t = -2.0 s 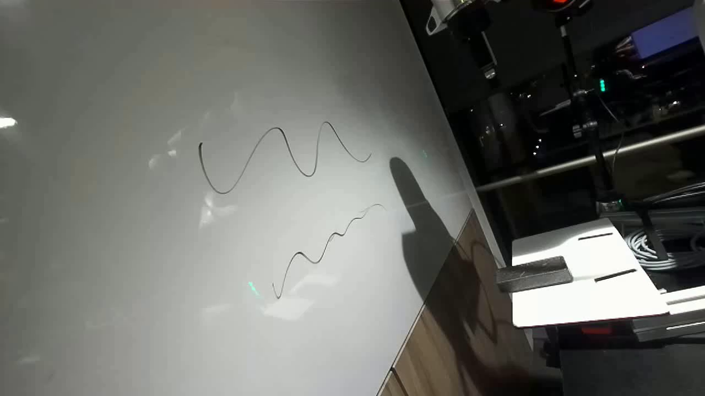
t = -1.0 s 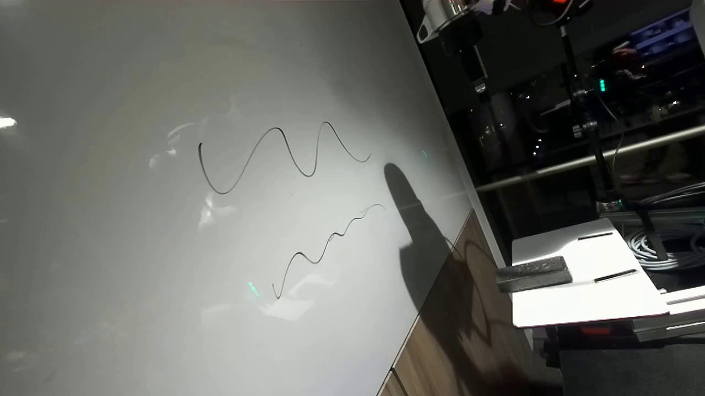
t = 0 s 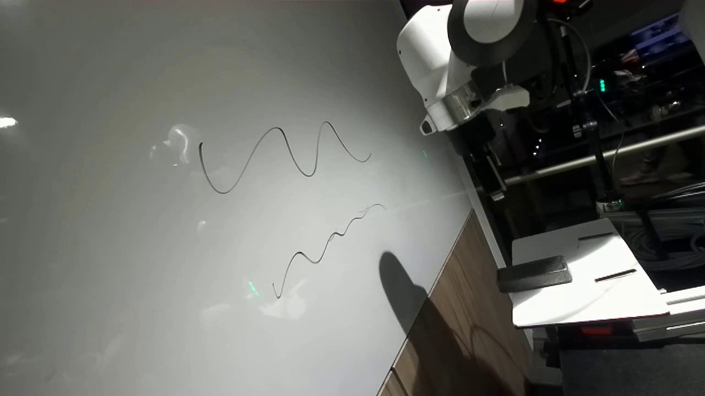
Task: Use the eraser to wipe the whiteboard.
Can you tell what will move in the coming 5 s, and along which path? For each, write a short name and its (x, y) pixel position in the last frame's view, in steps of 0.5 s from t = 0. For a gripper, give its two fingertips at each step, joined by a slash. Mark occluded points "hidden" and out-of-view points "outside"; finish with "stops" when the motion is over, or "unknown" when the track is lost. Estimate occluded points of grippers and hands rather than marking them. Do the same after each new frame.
black whiteboard eraser: (534, 274) (534, 274) (534, 274) (534, 274) (534, 274) (534, 274) (502, 255) (440, 221) (349, 175) (262, 145) (205, 142)
gripper: (502, 189)/(506, 207) (524, 219)/(532, 240) (525, 233)/(534, 256) (532, 245)/(543, 269) (535, 252)/(550, 277) (539, 259)/(551, 278) (535, 263)/(544, 277) (468, 225)/(474, 239) (361, 164)/(364, 179) (282, 139)/(279, 156) (228, 140)/(222, 159)

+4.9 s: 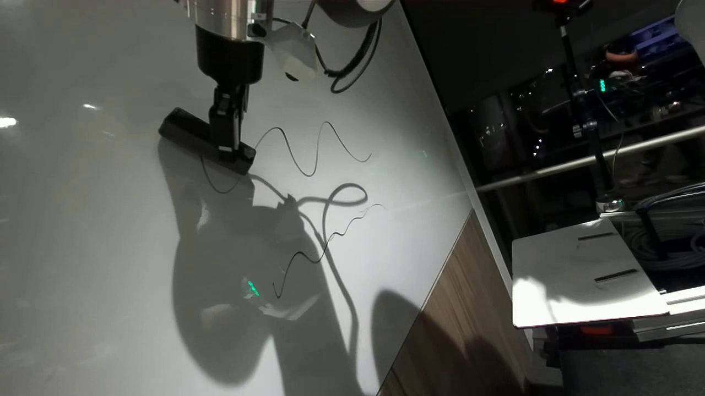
black whiteboard eraser: (207, 141) (191, 147) (197, 156) (221, 157) (262, 147) (305, 126) (326, 119) (317, 129) (283, 164) (248, 181) (213, 180)
gripper: (233, 140)/(228, 158) (217, 148)/(211, 168) (223, 159)/(216, 179) (237, 161)/(229, 181) (281, 149)/(274, 166) (320, 127)/(313, 142) (339, 119)/(332, 133) (333, 127)/(327, 143) (299, 163)/(293, 181) (269, 183)/(262, 205) (233, 175)/(224, 198)

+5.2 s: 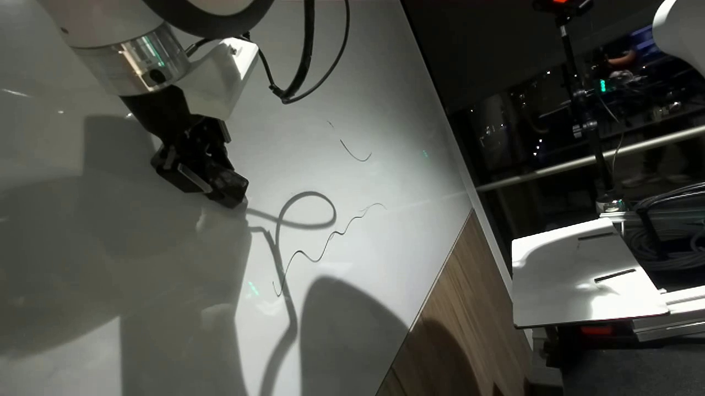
black whiteboard eraser: (199, 176) (230, 158) (266, 138) (321, 120) (368, 122) (363, 142) (344, 150) (352, 136) (361, 123) (360, 125) (325, 161)
gripper: (227, 172)/(218, 195) (241, 164)/(232, 186) (283, 136)/(276, 154) (333, 119)/(326, 134) (382, 121)/(375, 133) (377, 145)/(372, 158) (337, 157)/(331, 171) (334, 155)/(328, 169) (365, 133)/(360, 145) (371, 124)/(366, 136) (339, 163)/(335, 178)

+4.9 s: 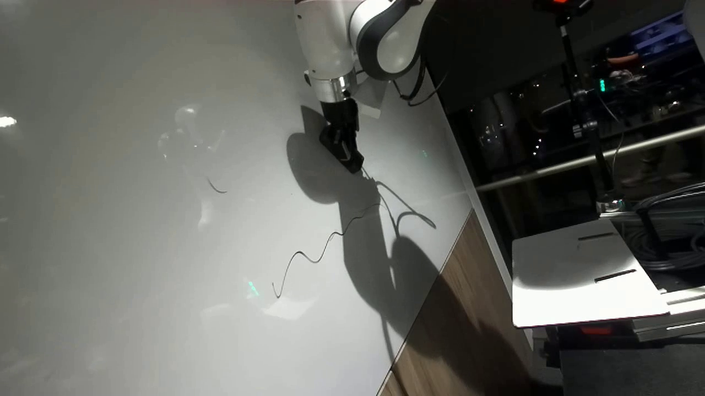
black whiteboard eraser: (342, 148) (278, 196) (251, 196) (229, 191) (251, 156) (273, 121) (277, 183) (280, 251) (281, 268) (282, 272) (282, 276)
gripper: (352, 151)/(347, 164) (295, 196)/(290, 214) (257, 216)/(251, 240) (251, 186)/(245, 208) (272, 121)/(265, 139) (290, 116)/(284, 133) (301, 180)/(298, 200) (301, 244)/(299, 268) (291, 270)/(288, 297) (290, 274)/(286, 302) (297, 268)/(293, 294)

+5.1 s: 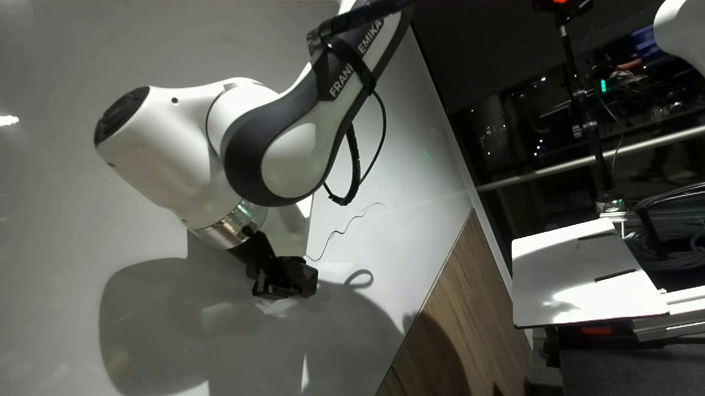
black whiteboard eraser: (282, 276) (312, 242) (344, 218) (375, 211) (385, 203) (386, 201) (362, 223) (331, 244) (304, 265) (278, 285) (260, 299)
gripper: (300, 265)/(297, 290) (326, 233)/(323, 255) (354, 209)/(352, 227) (383, 208)/(383, 224) (394, 200)/(393, 215) (397, 196)/(396, 210) (371, 220)/(370, 237) (343, 240)/(343, 261) (319, 261)/(320, 284) (293, 274)/(293, 301) (278, 289)/(277, 318)

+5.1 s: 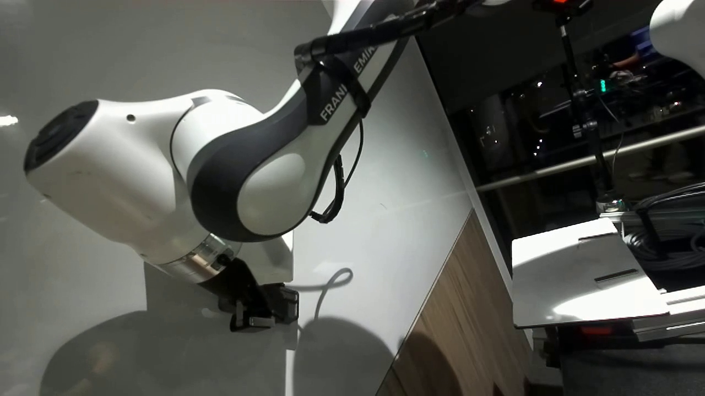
black whiteboard eraser: (258, 301) (292, 275) (338, 236) (375, 200) (388, 182) (370, 192) (358, 188) (370, 190) (387, 201) (404, 214) (444, 213)
gripper: (278, 288)/(277, 317) (303, 266)/(304, 291) (351, 227)/(351, 247) (385, 193)/(384, 209) (401, 178)/(399, 192) (377, 193)/(375, 207) (364, 187)/(362, 201) (378, 192)/(376, 206) (392, 199)/(392, 211) (411, 223)/(412, 236) (459, 198)/(463, 209)

